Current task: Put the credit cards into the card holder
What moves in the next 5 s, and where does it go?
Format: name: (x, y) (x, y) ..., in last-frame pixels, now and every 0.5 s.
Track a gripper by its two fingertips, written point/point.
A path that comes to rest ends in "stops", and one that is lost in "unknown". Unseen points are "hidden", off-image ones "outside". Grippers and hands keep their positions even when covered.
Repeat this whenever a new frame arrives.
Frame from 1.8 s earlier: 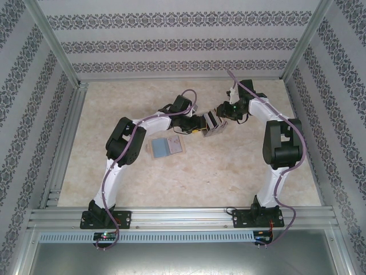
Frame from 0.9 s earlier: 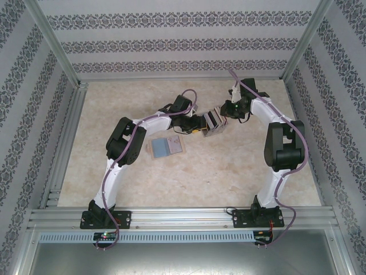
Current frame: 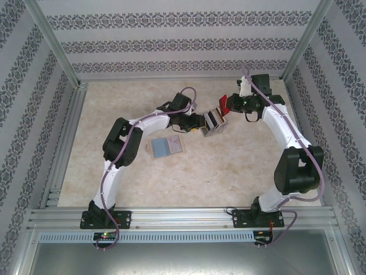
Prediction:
red credit card: (224, 106) (227, 109) (228, 111) (221, 112) stops
robot's left gripper: (198, 128)/(205, 126) (186, 126)/(192, 124) (187, 125)/(192, 123) (187, 127)/(193, 124) (187, 127)/(193, 124) stops
robot's right gripper: (227, 104)/(227, 104) (222, 109)/(223, 109) (230, 110)/(231, 110) (224, 109)/(225, 109) (222, 114)/(223, 113) (220, 112)/(226, 112) (220, 114)/(229, 112) (219, 116)/(228, 115) (221, 113)/(229, 112) (220, 114)/(229, 113) (219, 116)/(228, 115)

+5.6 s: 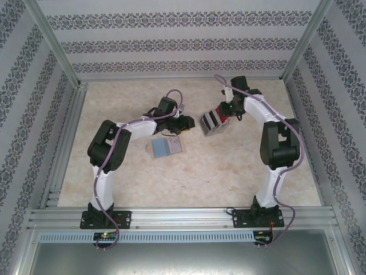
red credit card: (221, 114) (221, 113) (210, 119) (191, 130) (179, 140) (174, 145) (171, 145) (170, 144) stops
robot's left gripper: (189, 129)/(195, 126) (191, 127)/(197, 124) (191, 128)/(196, 125) (165, 134)/(172, 132) (148, 150)/(153, 147) (149, 151)/(153, 150) stops
robot's right gripper: (222, 113)/(228, 113) (224, 112)/(224, 112) (222, 105)/(222, 105) (199, 125)/(199, 125) (178, 140)/(178, 140) (177, 143)/(177, 143) (174, 143)/(174, 143) (172, 142)/(172, 143) (169, 144)/(170, 144) (169, 146)/(173, 146) (172, 142)/(172, 141)

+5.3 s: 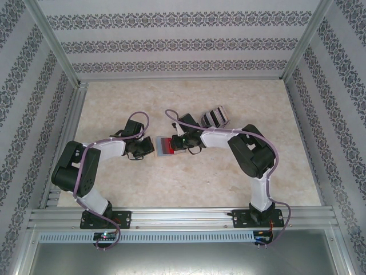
robot's left gripper: (152, 150)/(153, 150) (153, 150)/(153, 150) (153, 150)/(153, 150) (153, 150)/(153, 150) (152, 148)/(152, 147) (157, 140)/(159, 138) stops

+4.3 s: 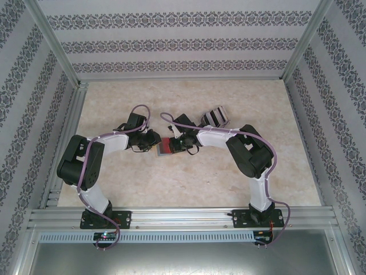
red credit card: (166, 146) (166, 146) (166, 146) (166, 146) (167, 144) (164, 144) (167, 144) (173, 144) stops
robot's left gripper: (158, 143)/(161, 141) (157, 143)/(159, 141) (158, 142)/(160, 141) (159, 143)/(162, 142) (163, 140)/(163, 139) (160, 139)/(160, 139) (166, 137)/(170, 136) (166, 139)/(169, 138) (156, 139)/(162, 138) (165, 131)/(172, 129) (189, 125)/(196, 122)
robot's right gripper: (172, 149)/(172, 149) (172, 149)/(172, 149) (172, 149)/(172, 149) (172, 149)/(172, 149) (171, 148)/(174, 148) (183, 144)/(188, 144) (181, 146)/(185, 146) (182, 146)/(186, 146) (195, 133)/(200, 134) (223, 116)/(230, 118) (225, 112)/(233, 115)

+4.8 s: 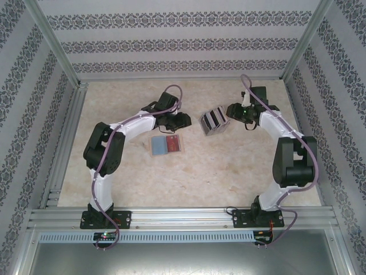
white patterned credit card: (223, 115) (223, 115) (223, 115) (222, 115) (222, 115) (225, 114) (225, 113) (216, 114) (207, 115) (199, 115) (197, 115)
robot's left gripper: (183, 126)/(190, 124) (197, 126)/(203, 124) (202, 127)/(208, 124) (202, 127)/(208, 124) (202, 127)/(208, 124) (202, 127)/(208, 124) (200, 128)/(207, 125) (195, 121)/(200, 119) (195, 119)/(199, 117) (196, 118)/(197, 117) (195, 115)/(196, 115)
robot's right gripper: (228, 113)/(236, 116) (221, 113)/(228, 116) (217, 113)/(224, 115) (217, 114)/(224, 116) (218, 111)/(224, 113) (225, 111)/(226, 112) (230, 110)/(231, 110) (221, 112)/(221, 112) (206, 115)/(206, 115) stops

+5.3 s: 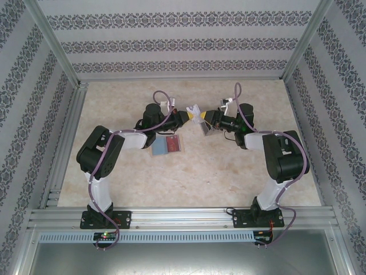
white patterned credit card: (195, 115) (170, 126) (164, 150) (164, 148) (164, 146) (164, 144) (163, 142) (164, 142) (165, 143) (166, 144) (169, 144)
robot's left gripper: (192, 116)/(192, 116) (167, 128)/(168, 128) (162, 150)/(162, 150) (159, 147)/(160, 147) (161, 146)/(161, 146) (160, 144)/(160, 144) (160, 142)/(160, 142) (161, 143)/(161, 142) (161, 144)/(161, 144) (163, 145)/(163, 145) (166, 145)/(166, 145)
robot's right gripper: (201, 115)/(203, 117) (199, 119)/(201, 121) (187, 128)/(190, 129) (183, 137)/(186, 138) (181, 139)/(184, 140) (181, 142)/(184, 142) stops

